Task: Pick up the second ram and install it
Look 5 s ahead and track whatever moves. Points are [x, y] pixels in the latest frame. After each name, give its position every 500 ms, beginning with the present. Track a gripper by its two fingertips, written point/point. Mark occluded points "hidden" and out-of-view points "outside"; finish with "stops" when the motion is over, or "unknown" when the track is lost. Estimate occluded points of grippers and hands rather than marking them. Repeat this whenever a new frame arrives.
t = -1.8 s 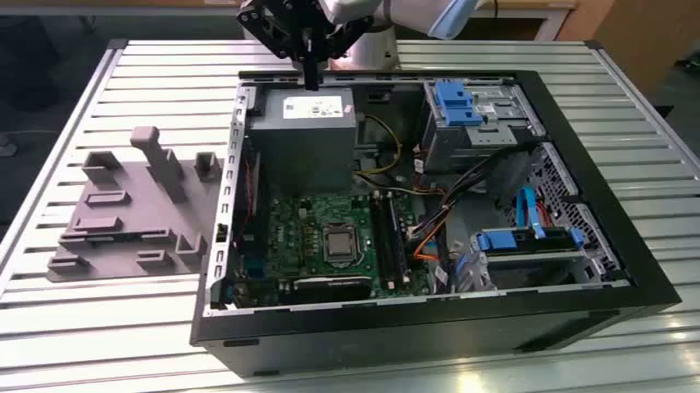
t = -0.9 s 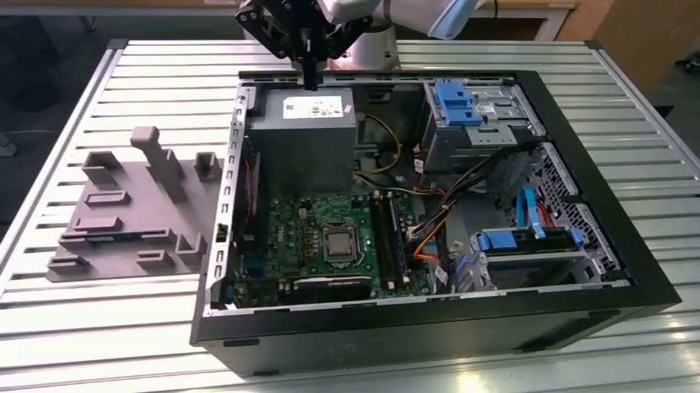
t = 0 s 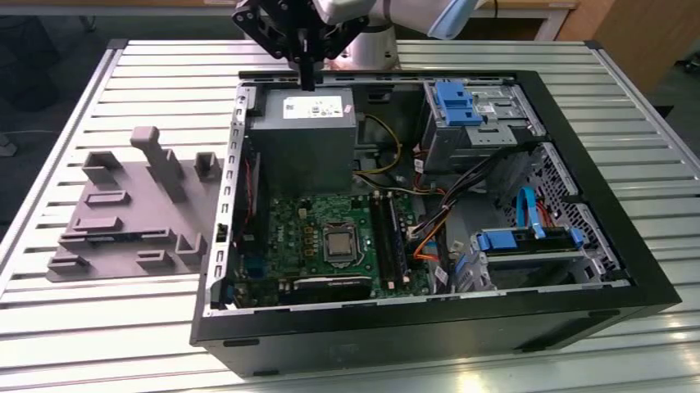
gripper: [309, 96]/[308, 96] [307, 96]/[307, 96] [306, 96]/[305, 96] [305, 96]/[304, 96] [304, 96]/[303, 96] [302, 96]/[301, 96] [297, 97]/[297, 97] [291, 97]/[291, 97] [286, 97]/[285, 97] [282, 98]/[281, 98] [278, 98]/[277, 98]

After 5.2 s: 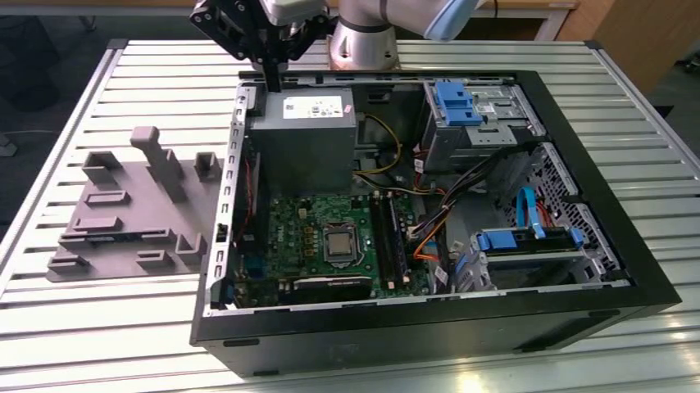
gripper: [276, 98]/[275, 98] [273, 98]/[272, 98] [269, 98]/[268, 98] [265, 98]/[265, 98] [262, 99]/[262, 99] [260, 99]/[259, 99] [256, 99]/[256, 99] [253, 99]/[252, 99] [249, 99]/[248, 99] [245, 100]/[244, 100] [240, 100]/[240, 100]

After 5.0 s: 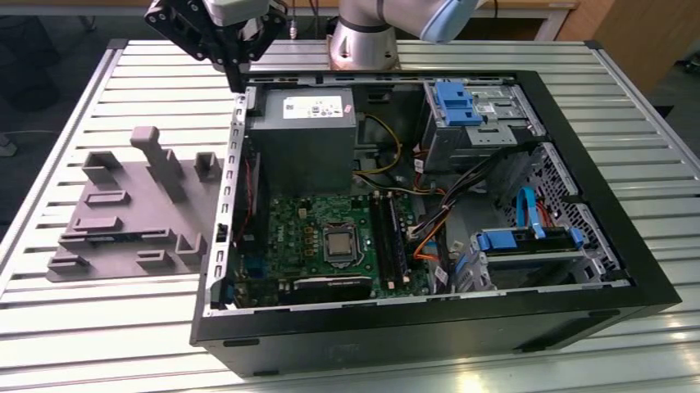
gripper: [240, 100]/[240, 100] [236, 100]/[236, 100] [232, 100]/[232, 100] [228, 100]/[227, 101] [224, 101]/[223, 101] [219, 101]/[219, 101] [215, 101]/[214, 101] [210, 101]/[210, 101] [206, 102]/[205, 102] [202, 102]/[201, 102] [197, 102]/[197, 102]

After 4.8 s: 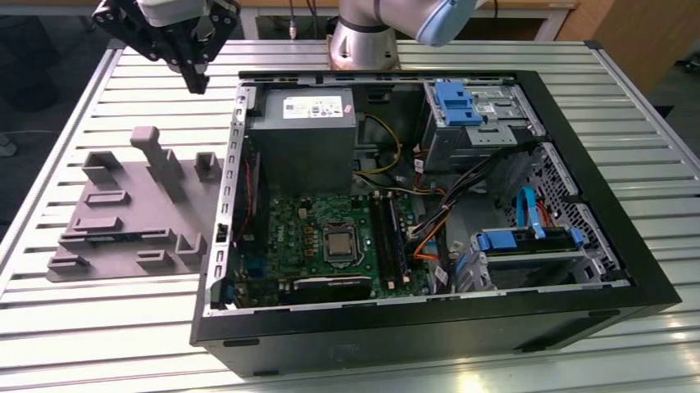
gripper: [199, 102]/[198, 102] [195, 102]/[194, 102] [190, 103]/[189, 103] [185, 103]/[185, 103] [181, 103]/[180, 103] [176, 103]/[176, 103] [172, 103]/[172, 103] [168, 104]/[168, 104] [164, 104]/[163, 104] [160, 104]/[159, 104] [156, 104]/[155, 104]

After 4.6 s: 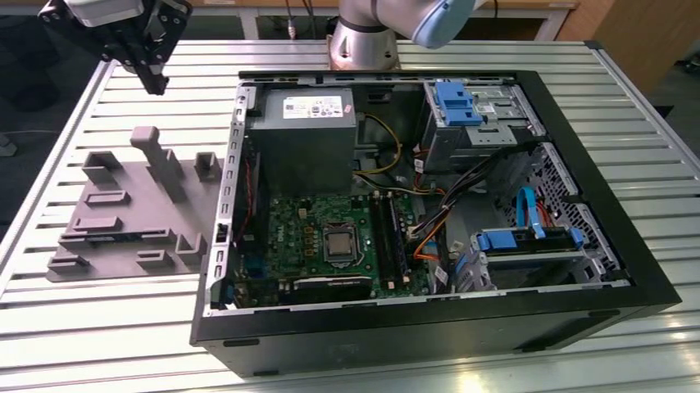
gripper: [159, 104]/[158, 104] [155, 104]/[154, 104] [152, 105]/[151, 105] [147, 105]/[147, 105] [141, 105]/[141, 105] [133, 106]/[133, 106] [130, 106]/[129, 106] [129, 106]/[129, 106] [126, 111]/[125, 111] [122, 116]/[122, 116] [122, 117]/[122, 117]

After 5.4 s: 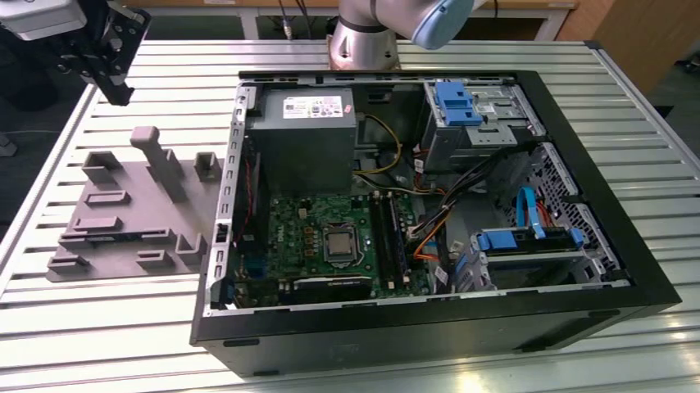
gripper: [122, 117]/[122, 117] [122, 117]/[122, 117] [119, 120]/[118, 120] [111, 126]/[110, 126] [97, 128]/[97, 128] [85, 129]/[84, 129] [73, 130]/[72, 130] [66, 134]/[66, 134] [58, 139]/[57, 139] [49, 141]/[48, 141] [48, 141]/[48, 141]

